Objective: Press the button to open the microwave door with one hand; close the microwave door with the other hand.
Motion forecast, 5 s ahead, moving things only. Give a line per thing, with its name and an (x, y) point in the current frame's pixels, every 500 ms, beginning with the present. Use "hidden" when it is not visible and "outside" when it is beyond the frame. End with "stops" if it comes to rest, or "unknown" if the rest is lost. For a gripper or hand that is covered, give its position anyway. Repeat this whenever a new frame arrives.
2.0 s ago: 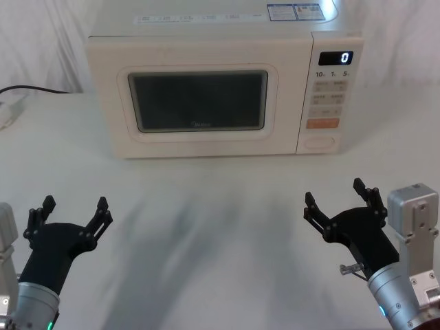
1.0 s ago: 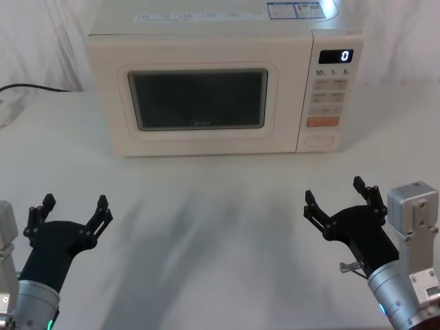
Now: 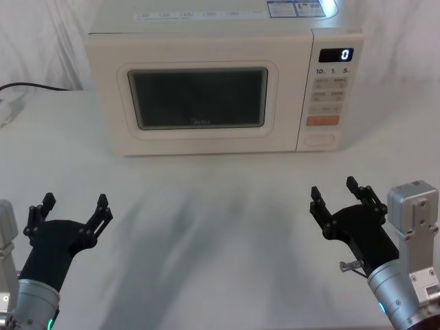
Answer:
robot's right gripper: (334, 192) (335, 193) (336, 195) (332, 191) (329, 180) (332, 170) (332, 162) (329, 157) (327, 147) (325, 144) (325, 142)

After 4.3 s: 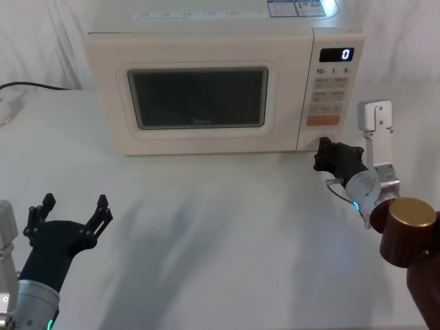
cream microwave door with window: (201, 96) (201, 96) (201, 96) (201, 96) (201, 95) (197, 115) (170, 148) (151, 160) stops
robot's right gripper: (326, 144) (325, 143) (324, 141) (325, 138) (325, 137) (322, 136) (321, 139) (322, 145) (326, 151) (331, 160) (335, 167)

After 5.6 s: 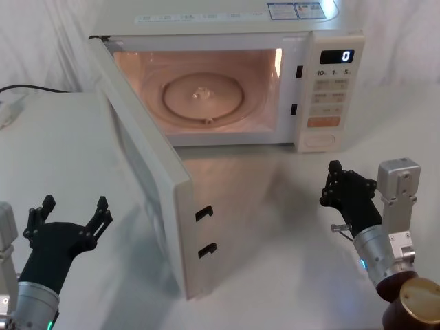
robot's left gripper: (76, 204) (76, 204) (76, 204) (76, 204) (77, 203) (76, 204) (75, 206) (76, 206) (86, 184) (87, 163) (105, 140)

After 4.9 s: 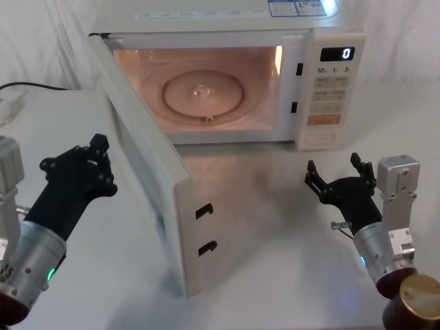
cream microwave door with window: (148, 161) (152, 159) (163, 153) (180, 141) (192, 129) (198, 120) (201, 111) (203, 104) (203, 100) stops
robot's left gripper: (100, 143) (120, 131) (135, 118) (160, 108) (177, 96) (190, 84) (198, 76) (203, 68) (204, 65) (210, 59) (215, 59)

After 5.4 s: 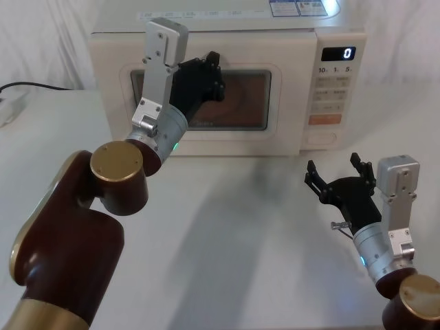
robot's left gripper: (217, 60) (219, 58) (225, 58) (220, 63) (202, 87) (169, 116) (135, 148) (122, 173) (120, 175) (121, 174) (122, 172)

